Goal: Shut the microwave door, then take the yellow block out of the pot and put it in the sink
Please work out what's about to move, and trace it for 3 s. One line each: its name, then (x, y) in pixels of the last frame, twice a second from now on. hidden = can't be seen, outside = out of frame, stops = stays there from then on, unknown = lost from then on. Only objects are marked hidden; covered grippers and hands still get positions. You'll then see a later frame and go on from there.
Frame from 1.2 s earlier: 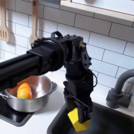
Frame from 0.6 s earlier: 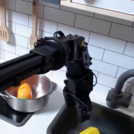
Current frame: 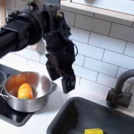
orange toy carrot: (25, 92) (25, 92) (25, 92) (25, 92) (24, 92) (22, 92) (23, 93)
gripper: (65, 80) (52, 65) (34, 73) (28, 84) (26, 84) (24, 83) (22, 90)

